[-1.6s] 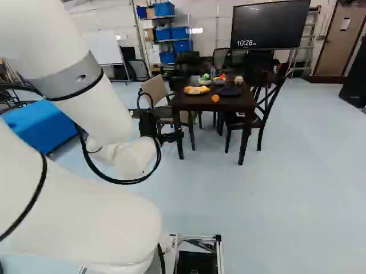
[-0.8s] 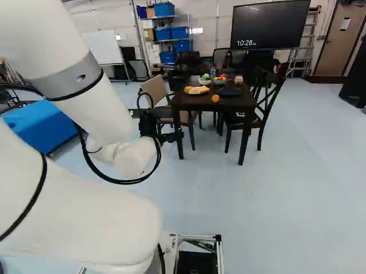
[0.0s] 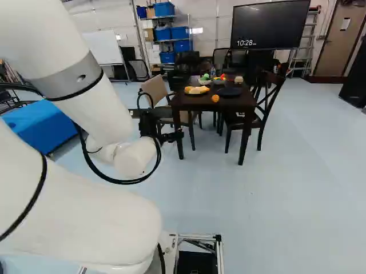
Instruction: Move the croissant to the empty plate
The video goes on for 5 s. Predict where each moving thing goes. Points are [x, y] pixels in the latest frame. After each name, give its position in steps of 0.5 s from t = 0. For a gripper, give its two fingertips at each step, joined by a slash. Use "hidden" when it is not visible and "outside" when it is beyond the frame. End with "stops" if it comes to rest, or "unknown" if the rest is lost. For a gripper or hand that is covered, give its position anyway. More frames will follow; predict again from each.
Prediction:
golden croissant: [215, 99] [215, 100] [214, 101] [209, 105] [200, 110] [187, 117] [177, 125] [173, 131] stops
black gripper with orange fingertips: [153, 132]/[181, 131] [153, 132]/[181, 131] [153, 132]/[181, 131] [153, 132]/[181, 131] [153, 132]/[181, 131] [153, 132]/[181, 131] [153, 132]/[181, 131] [153, 132]/[181, 131] [154, 130]/[181, 129] [153, 123]/[180, 124] [153, 117]/[178, 122]

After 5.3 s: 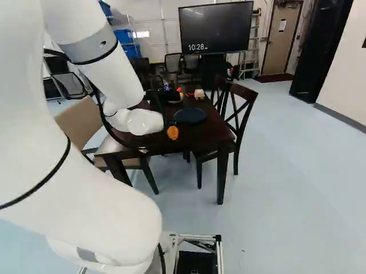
black gripper with orange fingertips: [153, 115]/[178, 121] [155, 116]/[180, 121] [156, 117]/[182, 121] [157, 118]/[183, 122] [156, 119]/[181, 123] [155, 122]/[180, 127] [157, 127]/[182, 131] [161, 127]/[185, 130] [161, 128]/[186, 129] [161, 130]/[186, 128] [162, 132]/[187, 128]

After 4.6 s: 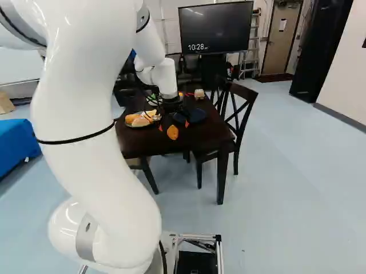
golden croissant: [173, 132] [173, 132] [173, 132] [173, 132] [173, 132] [174, 132] [175, 131] [175, 129] [177, 125] [180, 119] [184, 113]
black gripper with orange fingertips: [161, 131]/[186, 127] [162, 132]/[187, 128] [162, 133]/[187, 130] [164, 134]/[186, 131] [168, 135]/[184, 132] [169, 134]/[181, 132] [170, 133]/[181, 130] [170, 131]/[181, 128] [171, 127]/[182, 124] [175, 119]/[186, 117] [178, 114]/[190, 112]

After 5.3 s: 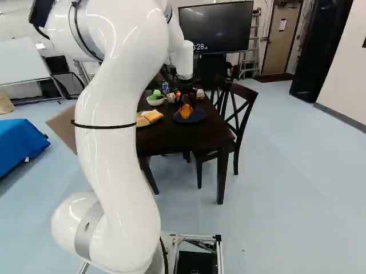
golden croissant: [186, 111] [190, 109] [191, 111] [191, 114] stops
black gripper with orange fingertips: [180, 111]/[192, 110] [184, 109]/[195, 108] [186, 112]/[197, 111] [186, 115]/[197, 114] [184, 113]/[199, 112] [181, 111]/[201, 109] [179, 107]/[201, 106] [178, 103]/[200, 102] [176, 98]/[200, 98] [176, 94]/[200, 93] [175, 94]/[199, 94]

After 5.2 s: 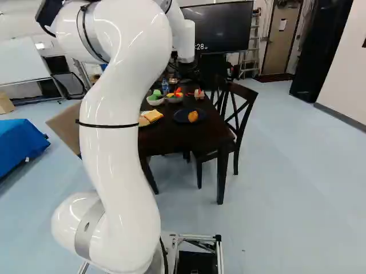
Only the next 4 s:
black gripper with orange fingertips: [175, 95]/[199, 94] [174, 97]/[199, 96] [174, 100]/[198, 99] [172, 106]/[197, 103] [169, 111]/[193, 109] [164, 112]/[189, 114] [160, 114]/[185, 118] [161, 116]/[184, 124] [155, 128]/[181, 128]

